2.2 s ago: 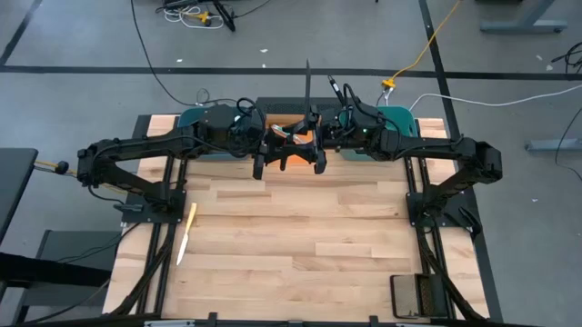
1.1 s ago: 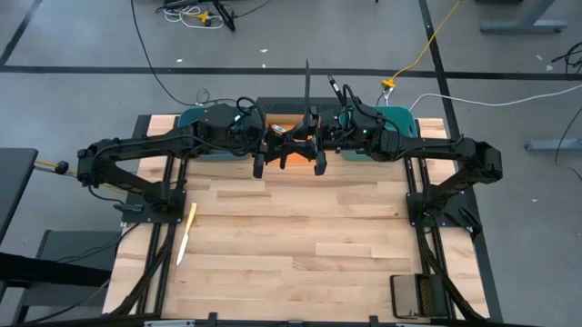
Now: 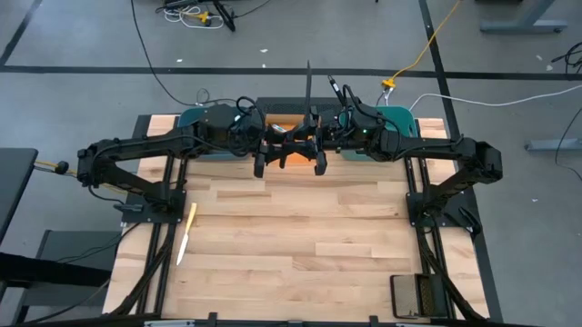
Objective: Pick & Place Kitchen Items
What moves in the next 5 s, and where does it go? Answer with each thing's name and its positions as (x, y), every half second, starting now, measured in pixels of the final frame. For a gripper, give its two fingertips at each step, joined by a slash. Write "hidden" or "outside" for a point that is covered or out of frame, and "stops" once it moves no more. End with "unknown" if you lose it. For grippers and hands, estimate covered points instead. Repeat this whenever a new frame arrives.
black slotted spatula: (303, 114) (303, 114) (303, 114) (304, 114) (307, 114) (309, 114) (323, 112) (342, 111) (361, 109) (377, 107) (392, 108)
robot's left gripper: (294, 142)/(295, 152) (294, 141)/(295, 153) (293, 139)/(295, 154) (290, 138)/(292, 154) (276, 133)/(278, 150) (266, 127)/(268, 144) (263, 124)/(266, 142) (260, 125)/(261, 137) (256, 128)/(257, 133) stops
robot's right gripper: (282, 142)/(282, 134) (282, 143)/(282, 135) (282, 143)/(282, 135) (282, 143)/(282, 135) (284, 142)/(283, 134) (287, 142)/(286, 134) (298, 139)/(298, 131) (320, 141)/(319, 132) (340, 139)/(340, 131) (353, 135)/(353, 126) (369, 136)/(371, 127)

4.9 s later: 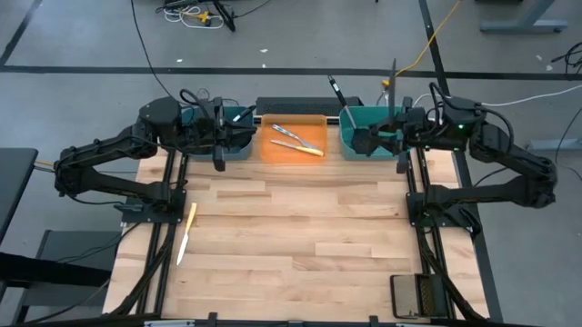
black slotted spatula: (388, 108) (409, 107) (413, 115) (413, 116) (413, 110) (406, 105) (401, 103) (398, 106) (395, 110) (394, 116) (393, 121)
robot's right gripper: (365, 136)/(366, 127) (386, 133)/(388, 125) (392, 144)/(395, 137) (391, 145)/(393, 137) (391, 137)/(394, 129) (391, 128)/(395, 121) (392, 123)/(397, 116) (399, 130)/(404, 123) (406, 133)/(411, 126) (406, 134)/(411, 128) (408, 142)/(412, 136)

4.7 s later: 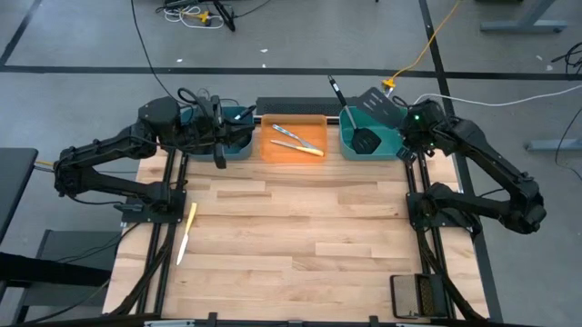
black slotted spatula: (393, 119) (393, 123) (393, 123) (392, 124) (389, 129) (389, 134) (390, 132) (387, 127) (383, 132) stops
robot's right gripper: (406, 138)/(410, 132) (408, 141)/(412, 135) (408, 141)/(412, 135) (408, 142)/(412, 135) (405, 151)/(409, 145) (410, 151)/(414, 145) (413, 146)/(417, 140) (415, 134)/(418, 127) (408, 132)/(409, 125) (406, 133)/(406, 126) (405, 133)/(405, 126)

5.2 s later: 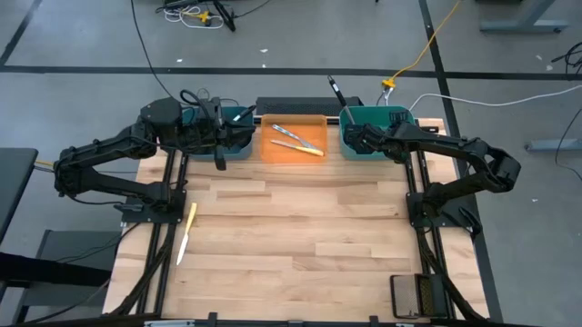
robot's right gripper: (405, 133)/(404, 126) (405, 133)/(404, 126) (405, 133)/(404, 126) (404, 135)/(403, 128) (404, 135)/(402, 128) (402, 137)/(401, 124) (403, 137)/(402, 123) (401, 136)/(402, 123) (396, 138)/(397, 127) (377, 143)/(379, 135) (364, 155)/(365, 150)

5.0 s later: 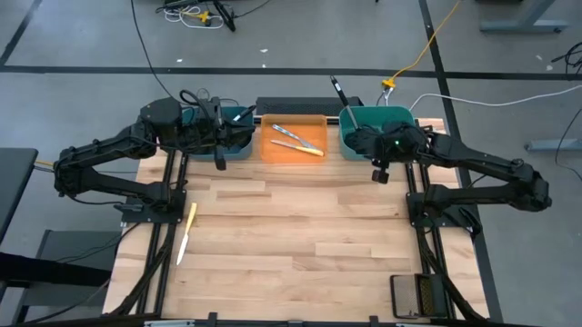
robot's left gripper: (255, 128)/(255, 129) (255, 128)/(255, 129) (255, 128)/(255, 129) (250, 135)/(250, 136) (246, 154)/(246, 155) (236, 165)/(237, 166) (228, 174)/(228, 175) (217, 188)/(217, 189) (217, 197)/(217, 198) (216, 200)/(216, 200) (217, 204)/(217, 204)
robot's right gripper: (364, 155)/(365, 150) (348, 162)/(348, 159) (342, 167)/(342, 166) stops

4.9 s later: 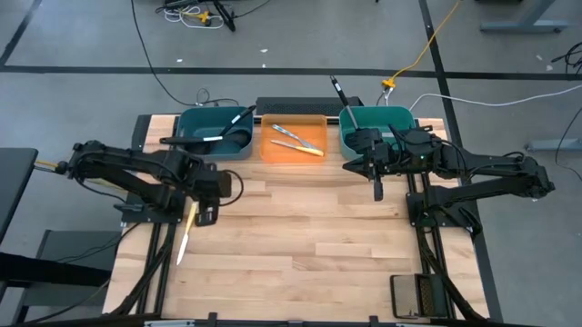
robot's left gripper: (218, 202)/(218, 202) (210, 216)/(210, 216) (196, 221)/(196, 221) (187, 222)/(187, 222) (191, 223)/(191, 223) (190, 221)/(190, 221) (192, 215)/(192, 215) (193, 208)/(193, 208) (190, 204)/(190, 204) (189, 205)/(189, 205) (194, 209)/(194, 209)

